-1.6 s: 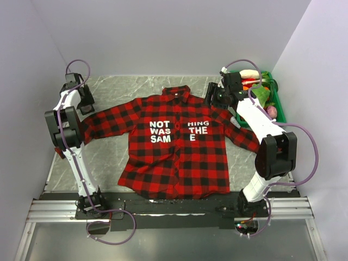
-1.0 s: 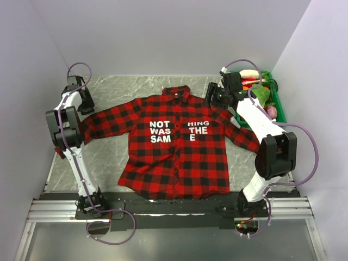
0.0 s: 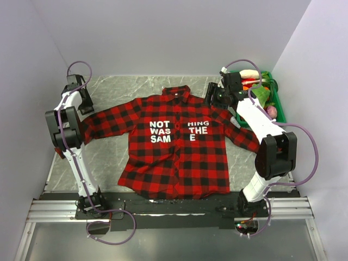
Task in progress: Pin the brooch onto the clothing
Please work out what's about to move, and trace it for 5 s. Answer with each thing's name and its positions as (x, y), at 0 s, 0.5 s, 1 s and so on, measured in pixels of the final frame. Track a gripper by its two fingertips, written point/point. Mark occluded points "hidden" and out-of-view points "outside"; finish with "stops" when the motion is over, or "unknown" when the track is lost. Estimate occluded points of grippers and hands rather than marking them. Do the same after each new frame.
robot's left gripper: (84, 108)/(90, 106) (80, 106)/(90, 103) (82, 111)/(92, 108) (82, 111)/(93, 107) (80, 111)/(90, 107) (80, 111)/(89, 108) (79, 111)/(87, 108) (79, 111)/(87, 108) (79, 110)/(86, 107) (78, 110)/(85, 107) (76, 108)/(87, 105)

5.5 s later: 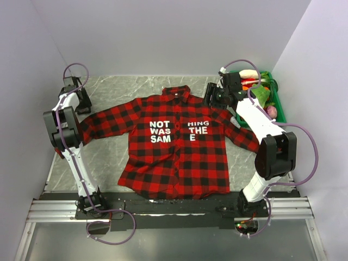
round white brooch: (84, 110) (84, 110) (84, 110) hidden hidden hidden (84, 119) (84, 119) (84, 119) (84, 119) hidden
robot's left gripper: (77, 111)/(87, 107) (78, 111)/(85, 108) (79, 111)/(85, 109) (82, 114)/(90, 112) (80, 120)/(92, 115) (83, 127)/(97, 122) (78, 119)/(91, 114) (78, 120)/(89, 116) (82, 119)/(86, 118) (83, 118)/(84, 117) (79, 125)/(88, 121)

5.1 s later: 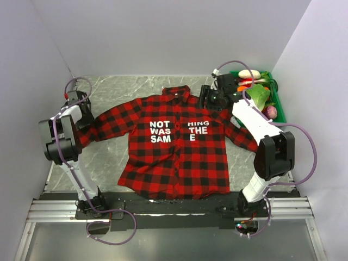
round white brooch: hidden hidden (83, 120) (83, 120) hidden hidden hidden hidden (77, 123) (77, 123) (81, 123)
robot's left gripper: (80, 128)/(90, 124) (92, 131)/(104, 127) (72, 117)/(86, 111) (74, 124)/(87, 120) (74, 121)/(85, 119) (75, 123)/(82, 123) (77, 124)/(80, 124) (74, 124)/(86, 121) (71, 126)/(84, 120) (71, 125)/(85, 118) (73, 124)/(84, 118)
robot's right gripper: (196, 107)/(206, 108) (190, 109)/(200, 110) stops

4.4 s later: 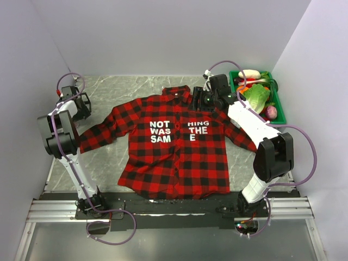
round white brooch: (76, 123) (80, 123) (84, 123) (85, 125) (85, 125) (85, 125) (86, 125) (87, 125) stops
robot's left gripper: (71, 126)/(85, 118) (73, 125)/(85, 118) (79, 124)/(92, 118) (83, 126)/(97, 119) (82, 128)/(95, 122) (80, 128)/(92, 122) (82, 127)/(92, 122) (86, 125)/(92, 123) (88, 124)/(91, 122) stops

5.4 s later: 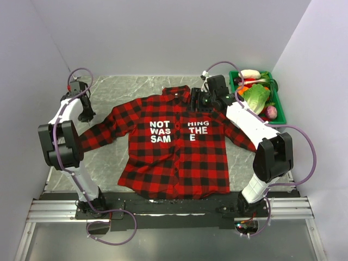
round white brooch: (89, 122) (118, 101) (159, 114) (162, 122) (165, 128) (165, 128) (166, 125) (166, 117) (166, 111) stops
robot's left gripper: (88, 121)/(89, 120) (119, 86)/(120, 86) (158, 115)/(158, 115) (163, 124)/(163, 125) (163, 127)/(163, 127) (163, 127)/(163, 127) (164, 122)/(163, 127) (163, 118)/(164, 123) (164, 116)/(164, 120) (165, 116)/(165, 118) (165, 116)/(165, 117)
robot's right gripper: (187, 110)/(197, 110) (179, 108)/(188, 106) (175, 113)/(180, 109) (166, 122)/(169, 118) (163, 122)/(164, 120) (163, 123)/(163, 123) (164, 121)/(164, 121) (167, 105)/(167, 105) stops

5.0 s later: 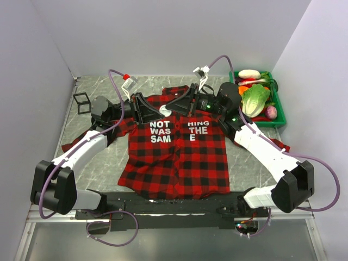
robot's left gripper: (165, 116)/(165, 117) (165, 117)/(165, 117) (165, 117)/(165, 117) (165, 117)/(165, 117) (166, 118)/(166, 118) (166, 118)/(166, 118) (166, 119)/(166, 119) (166, 119)/(166, 119) (167, 119)/(167, 119) (165, 113)/(165, 113) (144, 106)/(144, 106)
robot's right gripper: (166, 106)/(166, 106) (165, 107)/(165, 107) (163, 112)/(166, 107) (165, 114)/(167, 112) (165, 113)/(167, 112) (166, 112)/(166, 112) (167, 114)/(167, 114) (166, 114)/(166, 114) (166, 113)/(170, 111) (172, 108)/(179, 104) (173, 117)/(182, 115)

